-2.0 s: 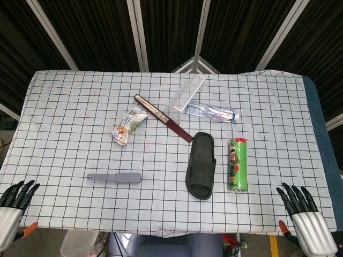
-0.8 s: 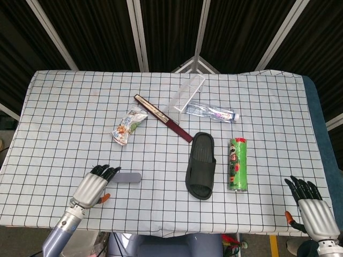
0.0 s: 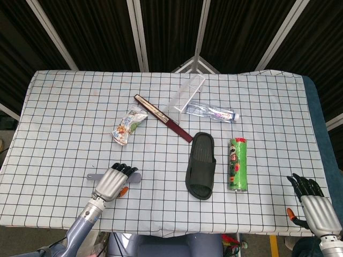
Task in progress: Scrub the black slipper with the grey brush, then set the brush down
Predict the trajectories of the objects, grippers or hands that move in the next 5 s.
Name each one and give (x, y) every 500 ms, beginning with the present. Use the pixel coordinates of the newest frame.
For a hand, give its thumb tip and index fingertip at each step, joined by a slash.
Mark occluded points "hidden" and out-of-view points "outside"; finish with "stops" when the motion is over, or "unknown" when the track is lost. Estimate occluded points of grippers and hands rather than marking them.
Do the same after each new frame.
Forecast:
grey brush: (114, 177) (115, 177) (114, 180) (113, 179) (118, 173) (137, 161) (153, 155) (167, 155) (174, 159) (177, 160) (182, 162)
left robot hand: (128, 188)/(137, 169) (128, 187)/(136, 171) (129, 188)/(137, 173) (129, 184)/(134, 172) (134, 178)/(139, 166) (153, 167)/(158, 155) (169, 161)/(174, 149) (184, 161)/(189, 149) (191, 166)/(195, 155) (193, 168)/(198, 157) (198, 170)/(203, 159)
right robot hand: (288, 209)/(287, 177) (288, 209)/(287, 177) (288, 209)/(287, 177) (290, 208)/(289, 176) (286, 208)/(284, 176) (251, 205)/(243, 178) (228, 207)/(219, 182) (210, 211)/(199, 185) (202, 214)/(189, 187) (195, 215)/(183, 193) (196, 215)/(184, 193)

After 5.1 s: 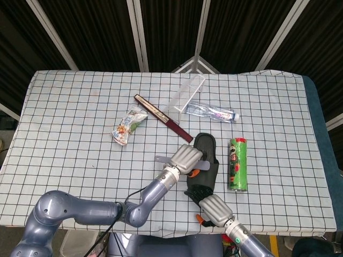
grey brush: (183, 162) (183, 163) (191, 170) (184, 168) (181, 168) (192, 170) (181, 167) (166, 160) (141, 158) (120, 173) (113, 172)
black slipper: (203, 167) (203, 167) (206, 168) (206, 168) (206, 168) (210, 169) stops
left robot hand: (199, 170)/(204, 159) (199, 170)/(204, 160) (207, 177)/(212, 166) (200, 176)/(205, 165) (196, 175)/(202, 164) (206, 179)/(213, 168) (196, 175)/(202, 164) (182, 168)/(188, 156) (157, 163)/(163, 152) (136, 180)/(141, 169) (128, 182)/(138, 164)
right robot hand: (197, 215)/(184, 193) (196, 218)/(183, 195) (193, 217)/(181, 195) (193, 217)/(181, 195) (195, 217)/(182, 195) (194, 215)/(182, 193) (195, 215)/(183, 194) (202, 216)/(188, 194) (213, 212)/(199, 188) (243, 190)/(237, 163) (257, 188)/(252, 162)

